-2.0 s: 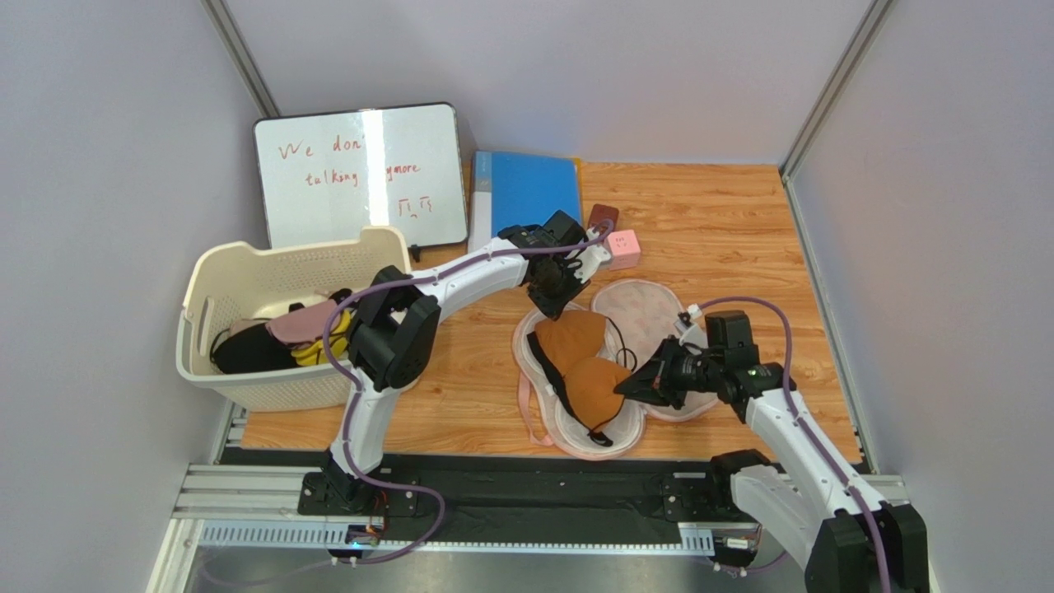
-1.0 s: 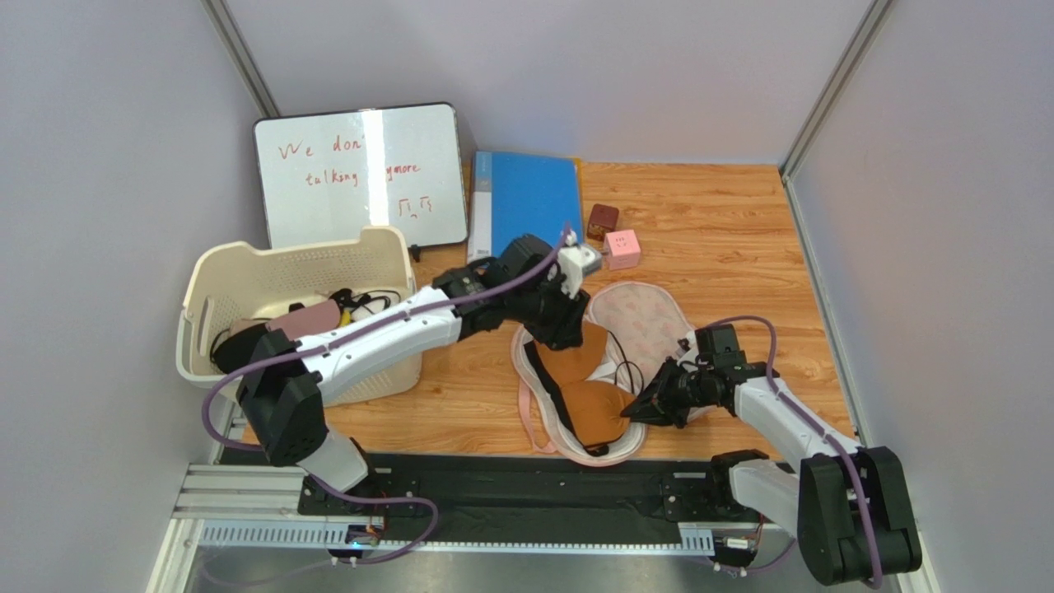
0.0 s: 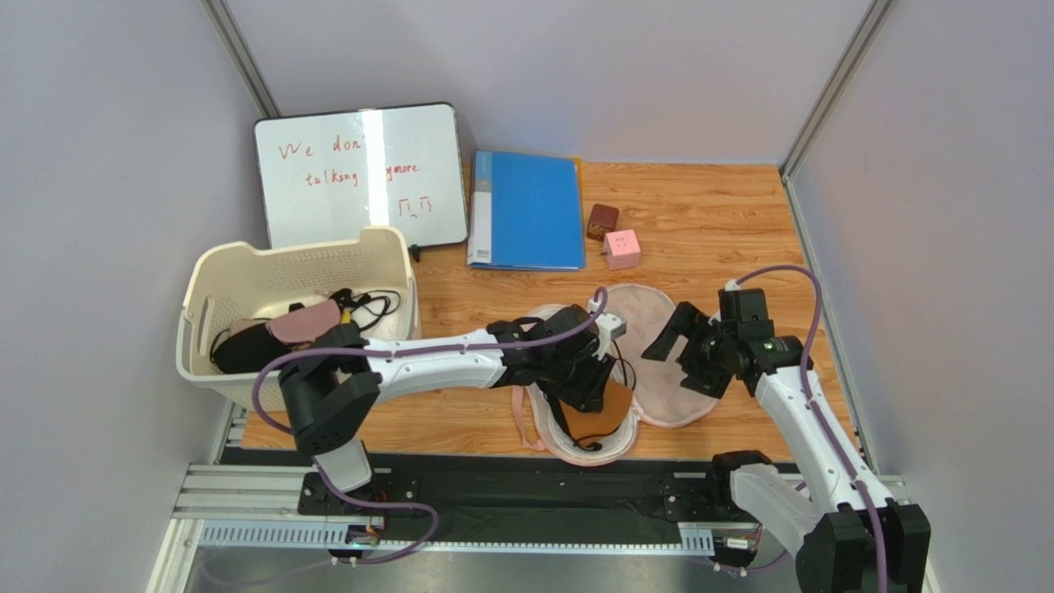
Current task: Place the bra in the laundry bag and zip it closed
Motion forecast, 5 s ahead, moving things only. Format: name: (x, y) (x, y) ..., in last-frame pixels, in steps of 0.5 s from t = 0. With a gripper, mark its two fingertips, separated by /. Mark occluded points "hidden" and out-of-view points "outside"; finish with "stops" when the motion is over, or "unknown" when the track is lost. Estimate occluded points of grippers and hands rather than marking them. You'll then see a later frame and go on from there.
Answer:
orange bra with black straps: (586, 387) (584, 382) (581, 381) (573, 385) (556, 396) (549, 399) stops
pink patterned laundry bag: (614, 372) (618, 372) (619, 373) (612, 376) (587, 381) (562, 391) (556, 393) (557, 392) (558, 392) (560, 392) (551, 397)
robot's left gripper: (588, 401)/(601, 410) (550, 369)/(566, 379) (528, 387)/(542, 398) (520, 384)/(537, 394) (537, 354)/(560, 356) (477, 350)/(499, 347) (453, 385)/(485, 380) (512, 391)/(532, 388) (528, 383)/(545, 381) (540, 376)/(540, 376) (523, 382)/(523, 382)
robot's right gripper: (645, 355)/(683, 382) (677, 305)/(714, 326) (670, 304)/(693, 314) (675, 319)/(675, 319) (636, 317)/(636, 317) (566, 332)/(566, 332) (559, 330)/(585, 332) (594, 371)/(620, 374) (604, 396)/(624, 399) (603, 397)/(624, 401) (595, 399)/(607, 402)

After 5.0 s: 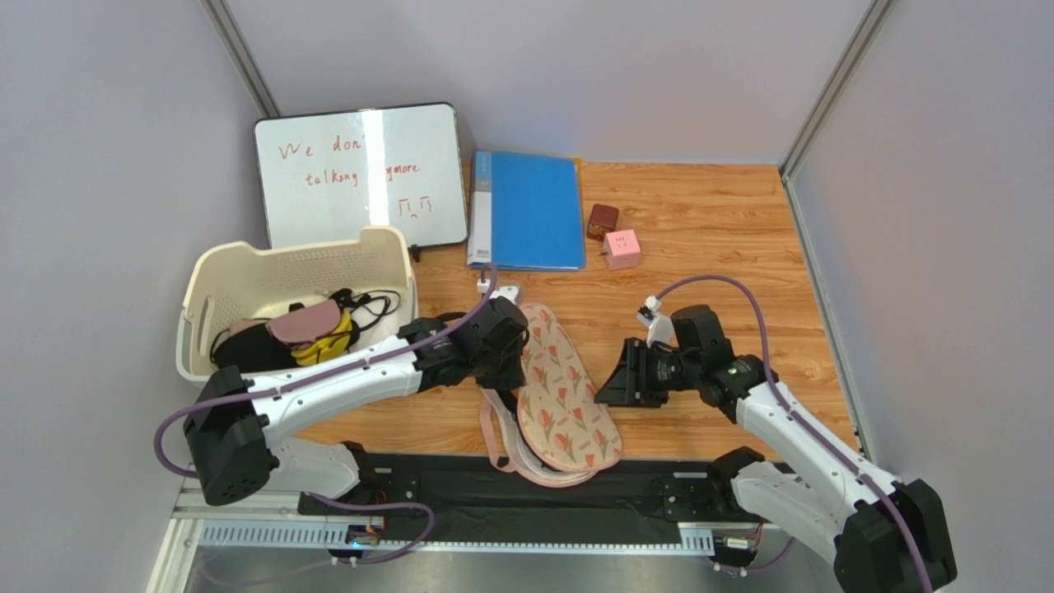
orange bra with black straps: (545, 402) hidden hidden hidden (524, 409) hidden hidden (565, 381) stops
pink patterned laundry bag: (552, 397) (539, 405) (531, 408) (527, 409) (530, 408) (544, 403) (566, 392) (565, 385) stops
robot's left gripper: (523, 382)/(523, 382) (503, 399)/(503, 399) (488, 410)/(494, 410) (474, 427)/(481, 426) (456, 438)/(457, 438) (483, 411)/(483, 411) (528, 356)/(528, 356) (510, 324)/(533, 329) (494, 426)/(520, 427) (510, 415)/(510, 415) (493, 392)/(495, 391)
robot's right gripper: (595, 399)/(607, 402) (572, 443)/(578, 442) (565, 448)/(572, 448) (574, 438)/(587, 435) (593, 407)/(607, 407) (591, 405)/(602, 405) (598, 415)/(608, 416) (593, 413)/(603, 415) (589, 416)/(613, 417) (587, 422)/(611, 425) (580, 425)/(604, 431)

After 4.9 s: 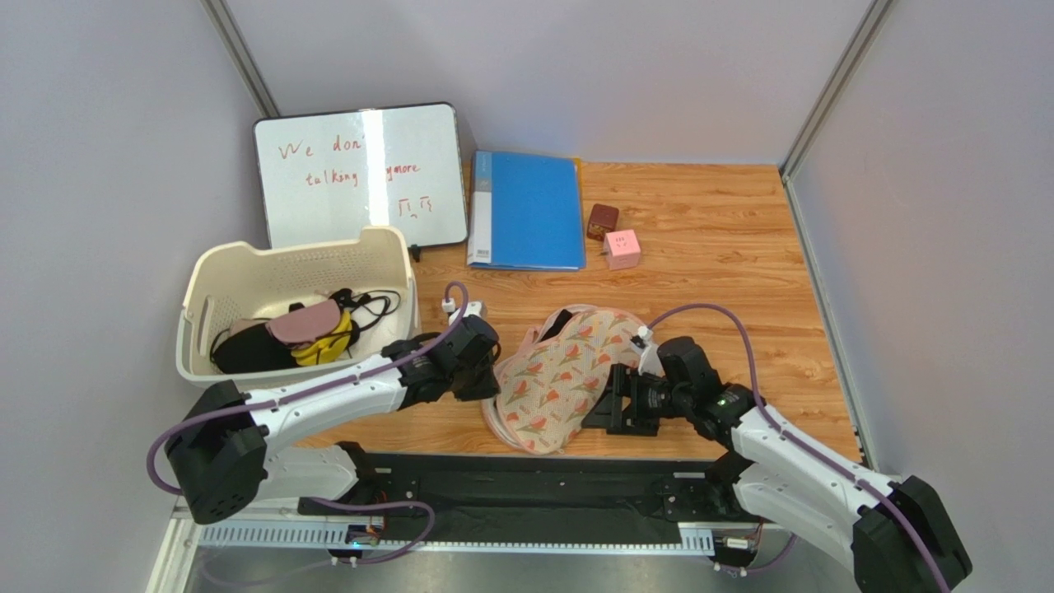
orange bra with black straps: (563, 376) (563, 376) (565, 376) (569, 372) (573, 367) (573, 361) (575, 361) (573, 364) (573, 365) (577, 363) (580, 357)
pink patterned laundry bag: (563, 379) (563, 379) (565, 379) (569, 374) (574, 368) (575, 363) (576, 364) (574, 367) (574, 368) (577, 365) (580, 357)
robot's left gripper: (497, 390)/(497, 390) (472, 408)/(500, 405) (498, 445)/(534, 440) (513, 435)/(522, 432) (534, 421)/(534, 421) (547, 418)/(547, 418) (551, 415)/(551, 415) (551, 414)/(551, 414) (533, 425)/(537, 422) (539, 448)/(552, 451) (554, 433)/(574, 441)
robot's right gripper: (582, 424)/(606, 430) (574, 424)/(597, 430) (574, 426)/(596, 433) (577, 432)/(599, 440) (572, 428)/(592, 437) (570, 397)/(586, 410) (574, 395)/(590, 412) (569, 396)/(584, 415) (573, 396)/(578, 405) (571, 400)/(574, 405) (571, 389)/(573, 396)

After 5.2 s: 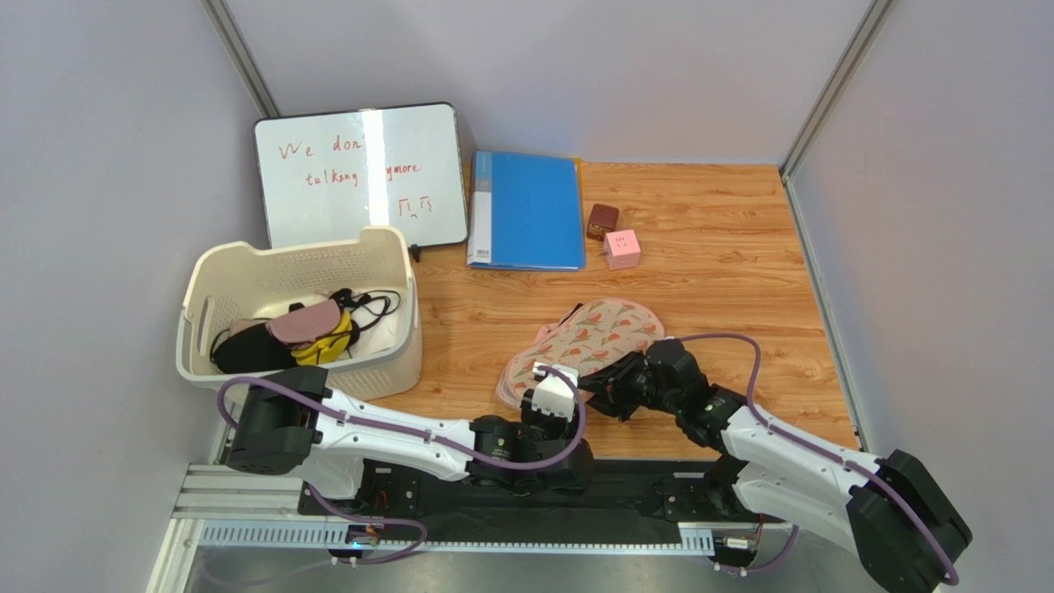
orange bra with black straps: (581, 354) (588, 352) (590, 351) hidden (609, 359) (611, 358) (604, 359) (604, 357) (607, 356) (610, 357) (599, 356)
pink patterned laundry bag: (581, 354) (588, 352) (590, 351) (598, 355) (607, 360) (613, 361) (606, 362) (605, 360) (608, 359) (612, 359) (602, 359)
robot's left gripper: (551, 420)/(574, 428) (557, 409)/(581, 416) (569, 402)/(571, 402) (546, 413)/(546, 413) (538, 425)/(538, 425) (534, 438)/(534, 438) (559, 441)/(589, 461) (557, 427)/(581, 440) (557, 421)/(558, 421) (539, 421)/(539, 421) (542, 435)/(542, 435)
robot's right gripper: (572, 384)/(574, 392) (577, 387)/(579, 395) (577, 387)/(579, 394) (584, 396)/(585, 401) (595, 399)/(596, 402) (614, 396)/(617, 399) (609, 403)/(611, 405) (602, 399)/(604, 402) (602, 400)/(604, 402) (606, 401)/(608, 403) (607, 392)/(609, 393)

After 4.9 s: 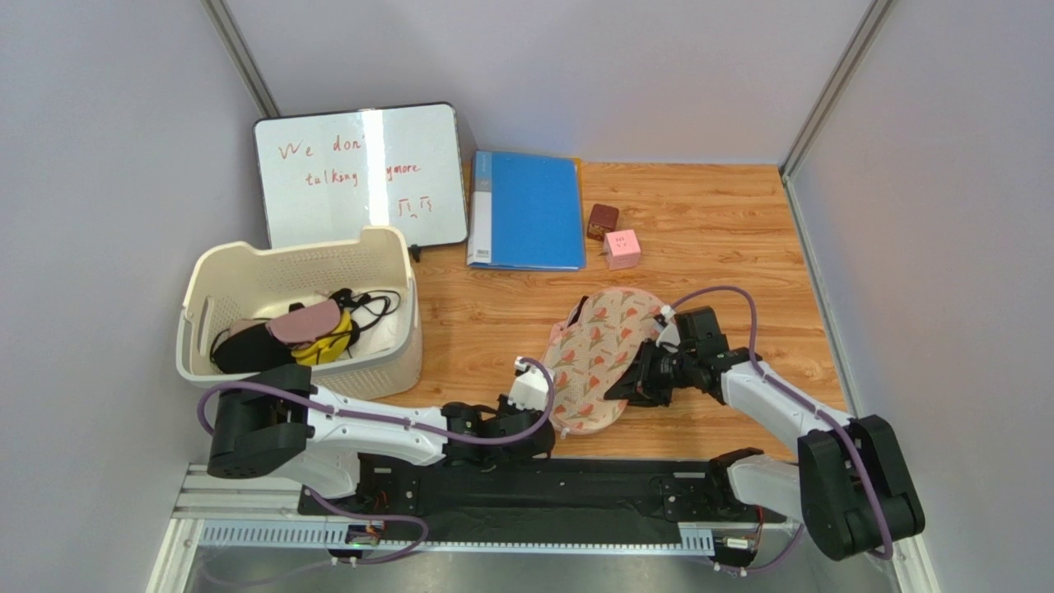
orange bra with black straps: (599, 356) (596, 356) (596, 356) (596, 356) (596, 356) (596, 354) (592, 348) (589, 345) hidden hidden (578, 339)
pink patterned laundry bag: (603, 359) (599, 357) (598, 357) (596, 357) (596, 357) (596, 356) (594, 348) (591, 345) (590, 345) (590, 344) (579, 341)
robot's left gripper: (532, 433)/(532, 433) (557, 431)/(573, 441) (553, 428)/(569, 437) (558, 425)/(570, 432) (562, 429)/(562, 429) (555, 428)/(555, 428) (549, 439)/(549, 439) (548, 418)/(561, 426) (552, 411)/(564, 418) (549, 408)/(549, 408) (560, 426)/(560, 426)
robot's right gripper: (608, 397)/(610, 398) (605, 392)/(607, 394) (604, 392)/(606, 394) (604, 392)/(606, 393) (603, 392)/(605, 394) (603, 392)/(605, 393) (604, 374)/(606, 375) (601, 377)/(603, 378) (599, 373)/(601, 375) (598, 375)/(600, 377) (592, 369)/(594, 370)

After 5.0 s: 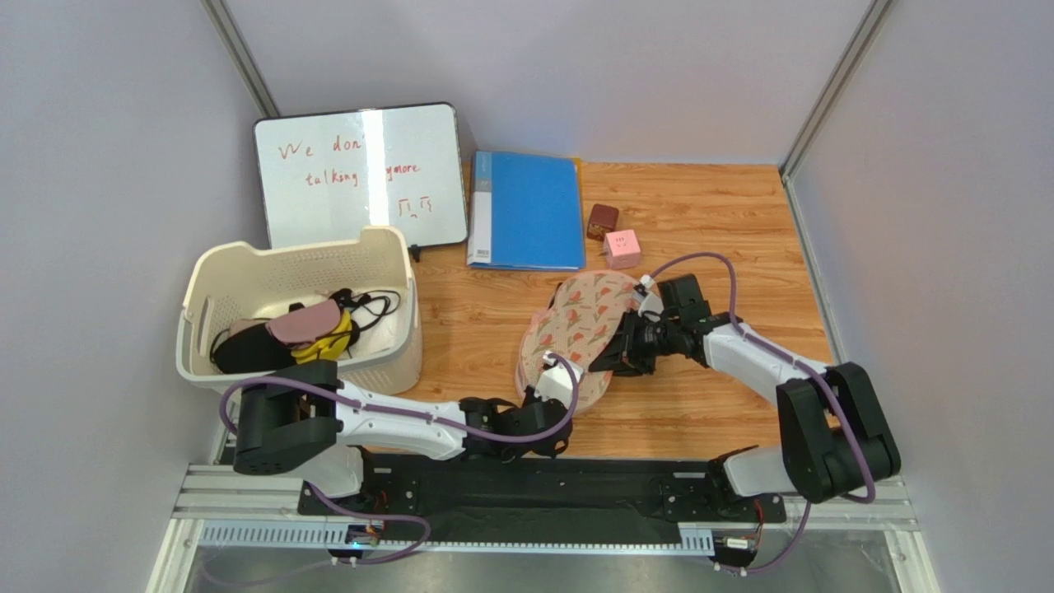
orange bra with black straps: (578, 339) (564, 336) (563, 336) (563, 337) (561, 338) (547, 340) (530, 356) (530, 358) (530, 361) (525, 360) (536, 375)
pink patterned laundry bag: (580, 341) (567, 337) (565, 336) (565, 337) (563, 339) (550, 340) (534, 355) (535, 358) (535, 361) (529, 359) (540, 375)
robot's left gripper: (560, 426)/(560, 426) (573, 423)/(573, 423) (584, 424)/(584, 424) (586, 424)/(586, 424) (560, 426)/(560, 426) (541, 424)/(541, 424) (604, 424)/(604, 424) (605, 426)/(605, 426) (591, 430)/(591, 430) (532, 424)/(532, 424) (579, 412)/(579, 412)
robot's right gripper: (592, 369)/(594, 370) (584, 372)/(608, 383) (588, 394)/(607, 411) (589, 401)/(593, 406) (593, 402)/(593, 402) (589, 386)/(589, 386) (580, 366)/(605, 381) (598, 397)/(616, 411) (604, 402)/(604, 402) (602, 394)/(603, 394) (588, 352)/(609, 365)

